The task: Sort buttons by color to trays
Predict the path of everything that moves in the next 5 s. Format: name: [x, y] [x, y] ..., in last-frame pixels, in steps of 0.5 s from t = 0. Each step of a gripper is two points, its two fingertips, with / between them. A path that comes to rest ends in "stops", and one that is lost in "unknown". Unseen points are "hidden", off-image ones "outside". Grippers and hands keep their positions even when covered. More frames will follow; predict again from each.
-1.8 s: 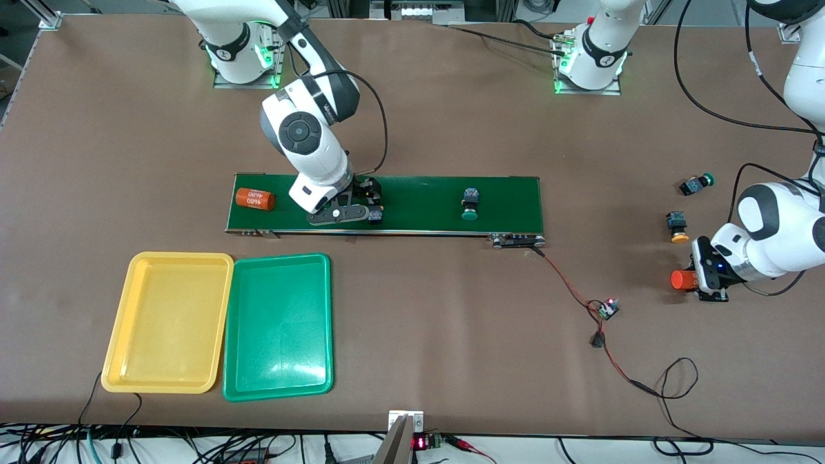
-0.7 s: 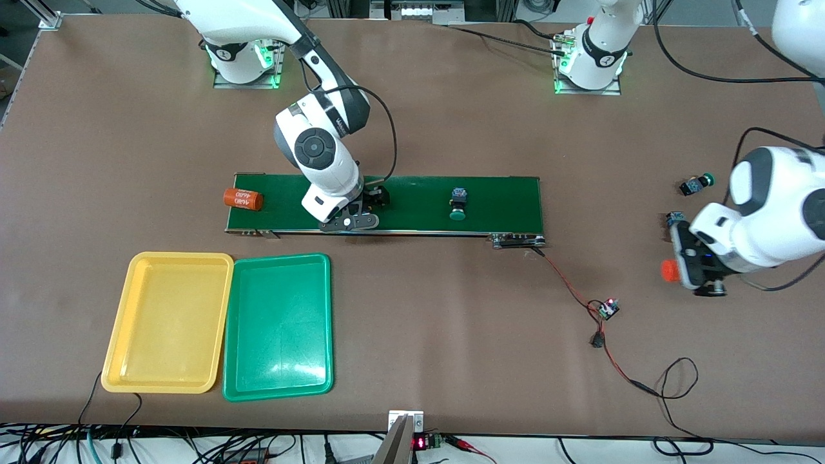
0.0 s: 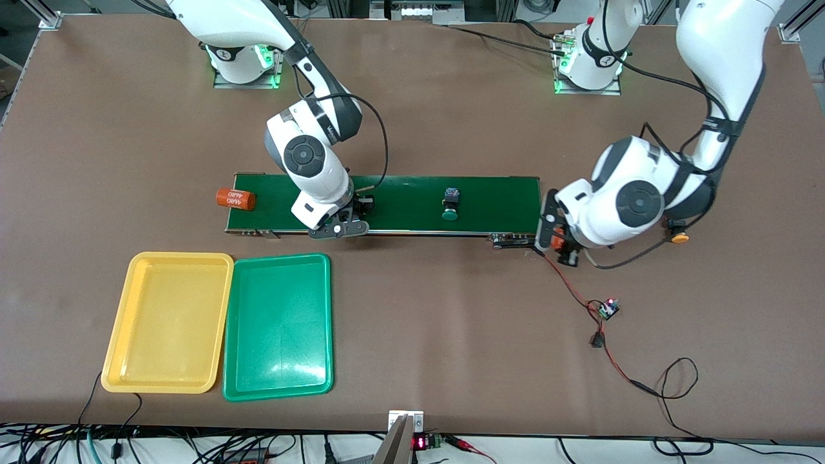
orange cylinder: [235, 198] [228, 198] [208, 195] [205, 196] [204, 196] [204, 196] [204, 196] [204, 196] [204, 196] [204, 196] hidden
orange cylinder: [561, 238] [539, 213] [522, 204] [518, 205] [515, 206] [514, 206] [511, 206] [507, 206] [501, 205] [496, 205] [490, 205]
yellow push button: [355, 209] [328, 215] [194, 234] [154, 256] [150, 282] [160, 301] [162, 307] stops
green push button: [450, 204] [444, 204] [438, 204] [434, 204] [428, 204] [423, 204] [417, 204] [412, 204] [407, 204] [401, 203] [395, 202]
robot's left gripper: [561, 232]/[558, 250] [539, 207]/[535, 225] [522, 197]/[520, 214] [520, 200]/[517, 217] [520, 201]/[517, 218] [516, 202]/[513, 218] [524, 194]/[518, 226] [587, 210]/[593, 247] [640, 224]/[655, 260] [659, 225]/[689, 247] [672, 222]/[704, 227]
robot's right gripper: [345, 218]/[359, 216] [318, 221]/[334, 218] [189, 245]/[207, 242] [139, 262]/[157, 261] [141, 295]/[158, 295] [151, 313]/[167, 313] [140, 312]/[177, 311] [133, 277]/[173, 277] [157, 244]/[194, 247] [182, 230]/[219, 231] [205, 218]/[240, 220]

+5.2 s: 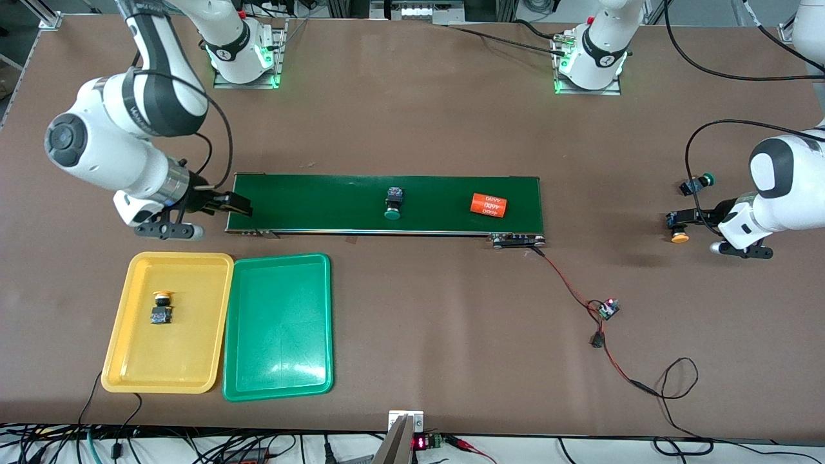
orange cylinder: [487, 205] [483, 205] [478, 205] [472, 205] [467, 205] [463, 205] [458, 205] [453, 205] [448, 205] [443, 205] [438, 205]
yellow push button: [677, 227] [677, 227] [677, 227] [675, 229] [664, 233] [639, 234] [612, 227] [593, 219] [572, 214] [545, 210] [528, 210]
green push button: [393, 202] [388, 202] [383, 202] [378, 202] [373, 202] [368, 202] [363, 202] [359, 202] [354, 202] [348, 202] [343, 203]
robot's left gripper: [675, 220]/[707, 223] [661, 217]/[691, 220] [659, 215]/[681, 217] [663, 216]/[676, 217] [658, 222]/[673, 227] [635, 218]/[650, 226] [604, 209]/[619, 216] [589, 204]/[604, 209] [567, 197]/[582, 202] [532, 189]/[546, 193] [516, 192]/[530, 195]
robot's right gripper: [214, 211]/[249, 213] [259, 199]/[292, 205] [273, 196]/[308, 197] [276, 195]/[312, 194] [292, 193]/[328, 191] [305, 196]/[341, 194] [320, 196]/[355, 196] [323, 197]/[357, 198] stops

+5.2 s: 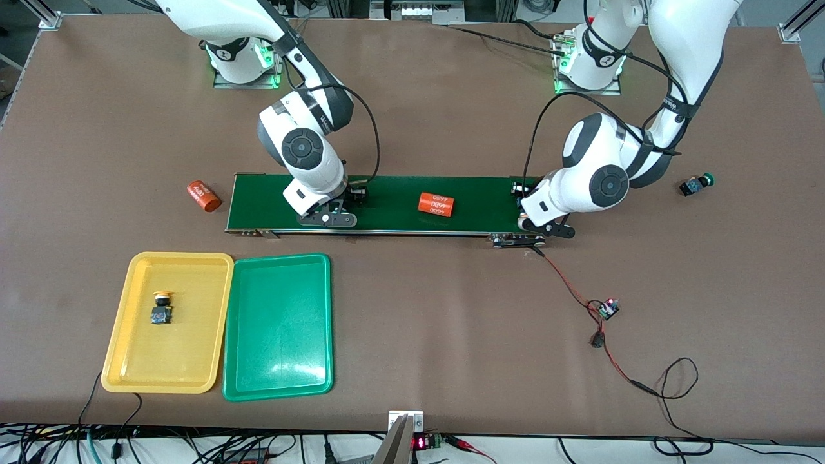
orange cylinder: [436, 205] [431, 204] [425, 204] [419, 204] [413, 204] [408, 204] [403, 204] [397, 204] [391, 204] [385, 204] [380, 204]
yellow push button: [525, 210] [522, 210] [517, 209] [511, 209] [506, 209] [501, 209] [495, 209] [489, 209] [484, 209] [478, 209] [472, 208]
green push button: [342, 204] [337, 206] [309, 215] [262, 237] [266, 266] [288, 283] [293, 288] [291, 296] stops
robot's left gripper: [515, 194]/[529, 196] [513, 195]/[527, 198] [508, 195]/[539, 202] [555, 194]/[590, 197] [633, 210]/[667, 206] [648, 203]/[679, 208] [672, 192]/[699, 210] [687, 189]/[708, 214] [694, 184]/[710, 212] [694, 178]/[709, 206] [688, 171]/[702, 200]
robot's right gripper: [328, 202]/[356, 203] [331, 206]/[346, 207] [311, 216]/[327, 216] [249, 237]/[266, 236] [253, 275]/[270, 274] [277, 298]/[292, 295] [273, 302]/[299, 296] [258, 294]/[294, 285] [208, 258]/[250, 251] [170, 230]/[216, 230] [135, 212]/[181, 216]

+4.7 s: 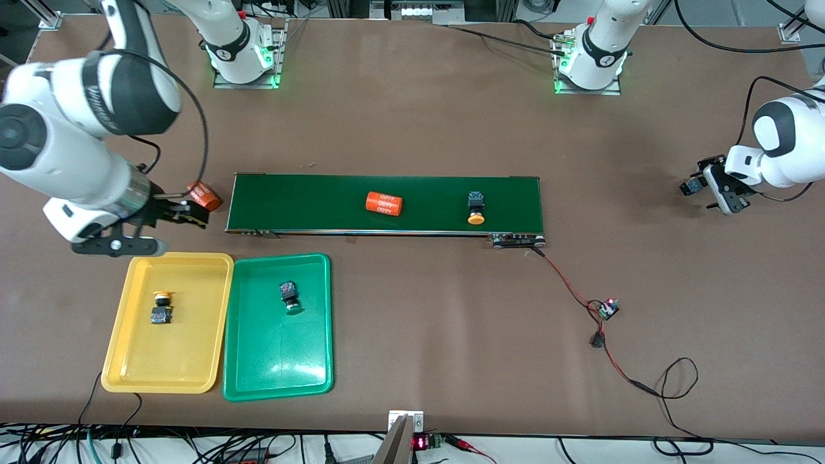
orange cylinder: [383, 204] [378, 204] [373, 204] [368, 204] [362, 204] [357, 204] [352, 203] [347, 202] [342, 202] [337, 202] [332, 202]
yellow push button: [476, 209] [471, 208] [464, 208] [459, 208] [455, 208] [449, 208] [444, 208] [438, 208] [433, 208] [428, 208] [423, 208]
green push button: [696, 184] [696, 184] [696, 184] [696, 184] [696, 184] [699, 187] [686, 198] [661, 212] [610, 214] [561, 208] [536, 208]
robot's left gripper: [694, 176]/[709, 205] [686, 171]/[700, 200] [688, 175]/[702, 204] [688, 176]/[703, 205] [686, 177]/[698, 202] [689, 186]/[695, 199] [685, 195]/[691, 209] [651, 213]/[658, 227] [604, 214]/[614, 227] [557, 210]/[570, 220] [523, 204]/[537, 213]
robot's right gripper: [156, 224]/[201, 225] [137, 209]/[183, 213] [139, 208]/[183, 213] [138, 206]/[182, 212] [136, 206]/[180, 211] [137, 206]/[180, 211] [138, 205]/[182, 210] [144, 205]/[187, 210] [152, 206]/[194, 210] [159, 214]/[199, 218] [180, 220]/[218, 222]

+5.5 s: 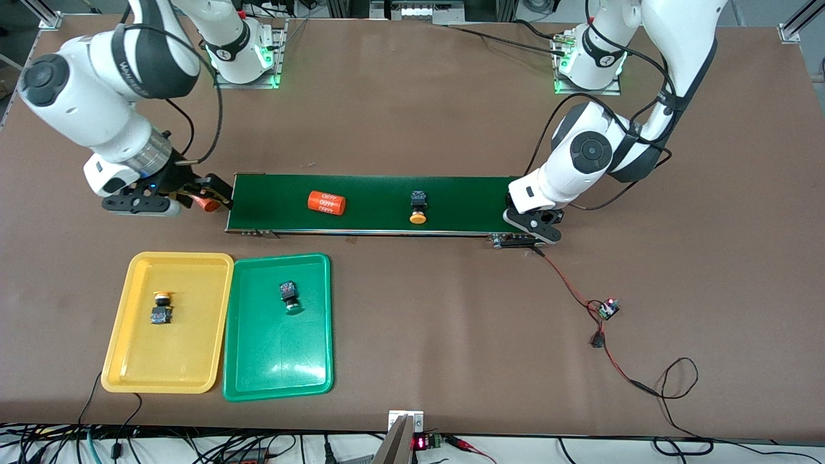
orange cylinder: [326, 202] [321, 202] [317, 202] [311, 202] [306, 202] [302, 202] [297, 202] [291, 202] [287, 202] [283, 202] [278, 202]
yellow push button: [418, 208] [413, 208] [408, 208] [404, 208] [399, 208] [394, 208] [389, 208] [384, 208] [380, 208] [375, 208] [370, 208]
green push button: [520, 211] [520, 210] [520, 210] [520, 210] [518, 209] [515, 209] [510, 209] [505, 209] [500, 209] [496, 209] [491, 209]
robot's left gripper: [514, 214]/[528, 221] [514, 215]/[528, 221] [514, 215]/[528, 221] [514, 215]/[531, 222] [515, 210]/[548, 221] [529, 187]/[567, 198] [593, 204]/[638, 208] [642, 204]/[692, 204] [660, 210]/[708, 207] [665, 212]/[714, 209] [683, 211]/[733, 206]
robot's right gripper: [192, 205]/[229, 206] [231, 197]/[268, 200] [261, 200]/[295, 205] [286, 198]/[320, 201] [283, 190]/[319, 193] [288, 188]/[324, 192] [306, 191]/[341, 195] [323, 196]/[358, 201] stops

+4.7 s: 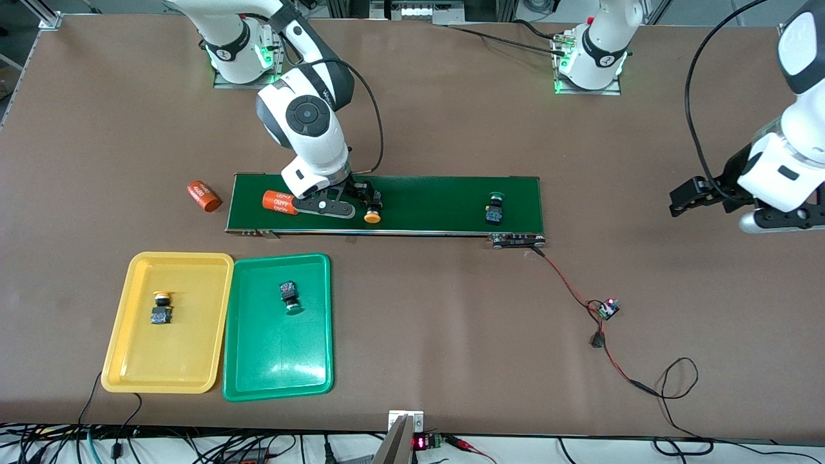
orange cylinder: [281, 202] [276, 202] [272, 202] [267, 202] [262, 202] [257, 202] [251, 202] [246, 202] [241, 202] [236, 201] [231, 201]
yellow push button: [373, 208] [367, 208] [364, 208] [360, 208] [355, 208] [350, 208] [344, 208] [339, 208] [335, 209] [324, 214] [286, 228]
green push button: [494, 209] [489, 209] [484, 209] [480, 209] [475, 209] [469, 209] [464, 209] [459, 208] [454, 208] [448, 208] [443, 208]
robot's left gripper: [675, 212]/[724, 208] [683, 199]/[734, 195] [695, 196]/[746, 191] [696, 194]/[748, 192] [698, 191]/[750, 191] [702, 185]/[754, 185] [704, 185]/[756, 185] [706, 186]/[758, 185] stops
robot's right gripper: [325, 198]/[360, 204] [326, 199]/[361, 205] [326, 199]/[361, 205] [327, 200]/[361, 206] [326, 200]/[361, 206] [323, 203]/[357, 209] [321, 208]/[352, 212] [318, 211]/[349, 215] [325, 216]/[341, 218] [315, 223]/[330, 225] [262, 244]/[279, 244]

